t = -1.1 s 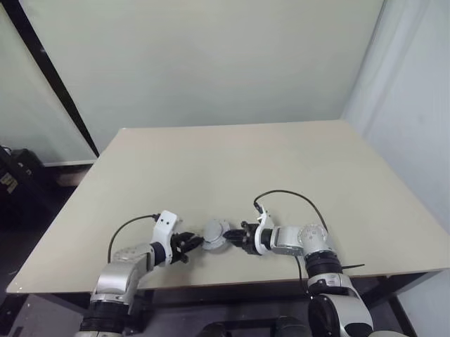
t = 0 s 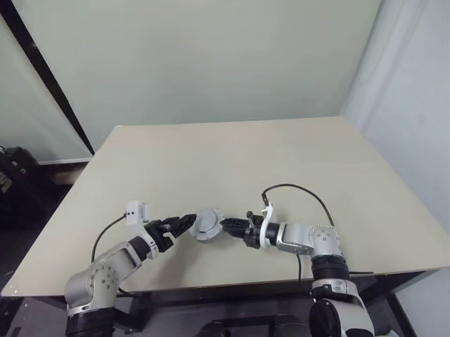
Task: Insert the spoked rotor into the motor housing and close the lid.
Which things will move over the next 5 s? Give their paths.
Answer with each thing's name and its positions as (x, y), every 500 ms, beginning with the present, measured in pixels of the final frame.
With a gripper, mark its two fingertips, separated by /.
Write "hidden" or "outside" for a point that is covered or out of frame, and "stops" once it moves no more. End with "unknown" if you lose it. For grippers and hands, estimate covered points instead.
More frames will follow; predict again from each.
gray round motor housing with lid: (207, 225) (211, 221) (212, 217) (213, 214) (214, 211) (229, 217) (230, 211) (210, 200) (177, 208) (170, 210) (164, 213)
left gripper: (196, 215)/(192, 222) (211, 215)/(207, 222) (207, 209)/(204, 217) (203, 207)/(202, 214) (202, 204)/(201, 212) (217, 206)/(215, 214) (216, 200)/(215, 209) (197, 190)/(196, 199) (171, 197)/(171, 206) (165, 199)/(164, 209) (159, 201)/(156, 212)
right gripper: (220, 223)/(223, 228) (221, 220)/(224, 225) (224, 216)/(227, 223) (224, 214)/(227, 221) (226, 211)/(229, 219) (217, 215)/(225, 228) (214, 214)/(224, 227) (216, 209)/(226, 223) (224, 230)/(241, 218) (225, 232)/(243, 218) (227, 234)/(244, 218)

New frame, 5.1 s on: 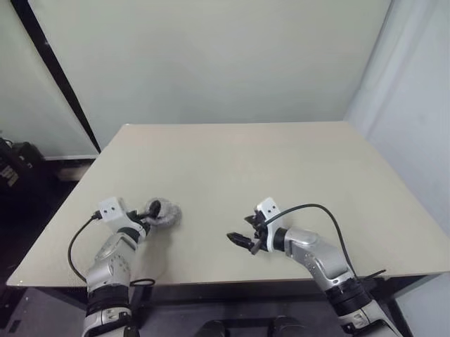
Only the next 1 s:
left gripper: (157, 201)/(155, 213) (171, 193)/(148, 199) (216, 209)/(193, 201)
right gripper: (227, 234)/(245, 218) (232, 227)/(251, 214) (270, 214)/(291, 203)

